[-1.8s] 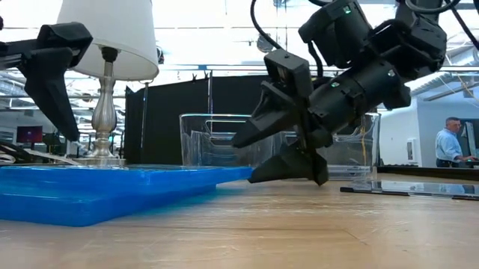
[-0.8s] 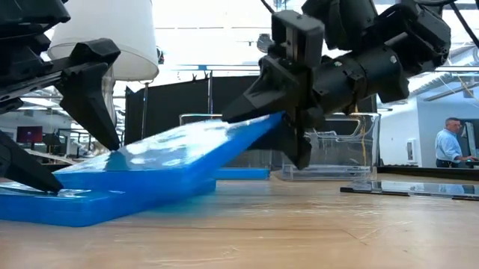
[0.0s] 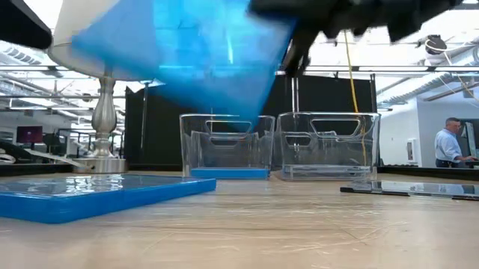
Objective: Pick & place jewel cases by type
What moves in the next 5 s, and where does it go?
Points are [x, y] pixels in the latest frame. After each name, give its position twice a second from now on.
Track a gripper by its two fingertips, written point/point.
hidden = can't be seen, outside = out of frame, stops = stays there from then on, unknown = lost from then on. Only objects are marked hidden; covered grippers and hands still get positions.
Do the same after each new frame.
blue translucent disc case: [191, 41] [213, 76] [228, 108] [224, 129] [222, 137] [222, 150] [222, 163] stops
left gripper: [49, 41]/[49, 34] [66, 61]/[68, 55] [79, 78]/[82, 72] [79, 84]/[82, 77] [79, 87]/[82, 81] [78, 87]/[81, 80] [77, 86]/[80, 79] [143, 52]/[147, 45] [219, 39]/[222, 32] [252, 62]/[255, 56] [240, 70]/[244, 65]
right gripper: [249, 6]/[254, 13] [244, 50]/[250, 54] [240, 89]/[245, 91] [236, 109]/[241, 112] [235, 112]/[241, 115] [236, 106]/[241, 107] [237, 99]/[242, 99] [318, 88]/[322, 90] [385, 106]/[390, 108] [392, 149]/[396, 150] [385, 164]/[390, 165]

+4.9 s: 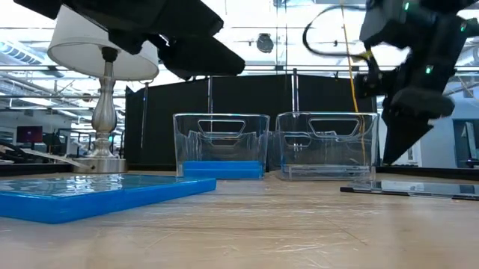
slim black CD jewel case: [419, 190] [420, 191] [422, 193] [422, 194] [422, 194] [422, 194] [429, 197] [436, 200] stops
left gripper: [240, 70]/[244, 64] [238, 71]/[242, 66] [236, 72]/[240, 67] [231, 76]/[234, 71] [224, 80]/[228, 75] [223, 80]/[227, 74] [237, 67]/[241, 60] [305, 104]/[309, 97] [385, 174]/[388, 164] [370, 193]/[365, 160] [371, 200]/[364, 165]
right gripper: [384, 162]/[388, 163] [391, 172]/[397, 172] [398, 182]/[405, 182] [396, 166]/[403, 167] [392, 144]/[397, 147] [393, 161]/[400, 163] [393, 185]/[403, 187] [410, 172]/[418, 173] [438, 149]/[443, 152] outside outside

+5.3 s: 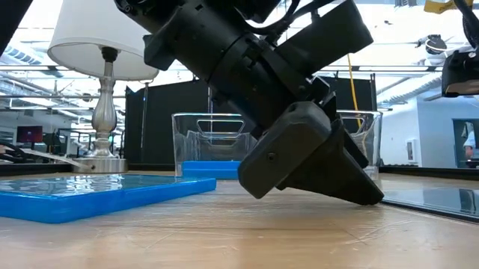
slim black CD jewel case: [439, 202] [440, 202] [435, 205] [424, 210] [424, 210] [424, 210] [424, 209] [420, 208] [417, 207] [398, 203] [368, 197]
left gripper: [379, 200]/[367, 164] [398, 203]/[380, 164] [394, 186]/[382, 159] [356, 156]/[363, 148] [320, 152]/[337, 134] [334, 214]/[350, 181] [349, 208]/[355, 171] [364, 212]/[371, 167] [369, 213]/[378, 162] [370, 200]/[376, 153] [373, 180]/[372, 141]
right gripper: outside outside outside [475, 192]/[478, 193] [474, 192]/[478, 194] [452, 191]/[460, 193] [448, 191]/[455, 193] [436, 189]/[444, 192] [432, 189]/[439, 191] [431, 190]/[439, 193] [430, 190]/[438, 196]

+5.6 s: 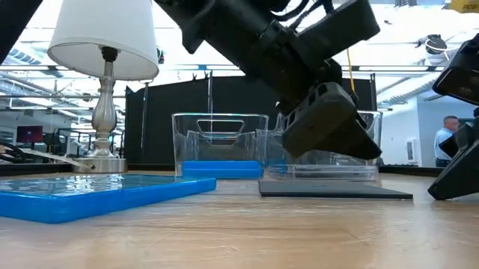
slim black CD jewel case: [332, 190] [325, 190] [325, 190] [326, 190] [328, 190] [328, 189] [328, 187] [327, 188] [329, 184] [332, 166] [337, 150]
left gripper: [376, 156]/[367, 126] [271, 184]/[291, 159] [260, 189]/[287, 168] [238, 195]/[275, 173] [266, 197]/[299, 170] [270, 196]/[299, 164] [262, 192]/[289, 158] [296, 192]/[323, 150] [337, 180]/[360, 133] [371, 144]/[383, 101] [379, 125]/[385, 94]
right gripper: [429, 191]/[438, 199] [426, 191]/[435, 199] [408, 190]/[417, 197] [397, 189]/[406, 195] [385, 187]/[395, 191] [384, 187]/[394, 191] [384, 187]/[395, 191] [384, 187]/[395, 191] [385, 186]/[396, 190] [385, 185]/[396, 190] [395, 186]/[405, 192]

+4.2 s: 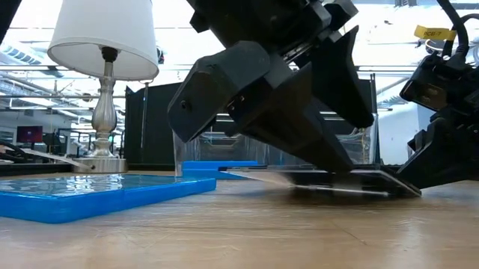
slim black CD jewel case: [329, 180] [333, 157] [339, 146] [341, 141] [337, 146] [338, 144] [339, 137] [337, 138] [322, 175] [316, 190] [316, 190]
left gripper: [348, 171]/[368, 125] [387, 126]/[392, 84] [374, 124]/[380, 100] [363, 126]/[367, 113] [360, 132]/[359, 119] [364, 127]/[361, 114] [365, 120]/[361, 107] [364, 114]/[360, 96] [359, 106]/[354, 72] [319, 126]/[323, 86] [264, 167]/[282, 133]
right gripper: [385, 185]/[396, 190] [385, 185]/[396, 190] [401, 187]/[411, 193] [414, 189]/[423, 197] [411, 185]/[420, 194] [391, 162]/[400, 173] [383, 130]/[392, 147] [376, 101]/[385, 123] [375, 83]/[381, 108] [383, 100]/[390, 144] [364, 148]/[371, 172]

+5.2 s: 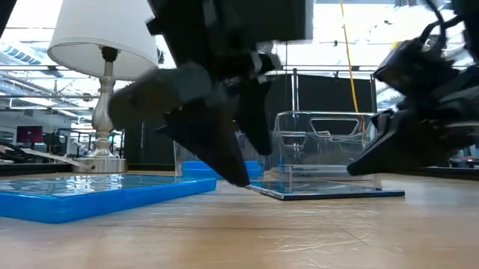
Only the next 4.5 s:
slim black CD jewel case: [316, 190] [323, 194] [373, 203] [384, 206] [380, 208] [382, 208] [383, 208] [385, 206] [388, 200] [388, 195]
left gripper: [245, 185]/[267, 154] [256, 187]/[271, 164] [250, 195]/[278, 166] [282, 203]/[310, 166] [308, 207]/[329, 167] [310, 207]/[330, 161] [312, 208]/[330, 155] [292, 205]/[314, 151] [283, 194]/[306, 143] [279, 185]/[303, 135]
right gripper: [348, 169]/[353, 173] [349, 185]/[356, 190] [392, 183]/[398, 188] [386, 175]/[393, 180] [379, 188]/[389, 191] stops

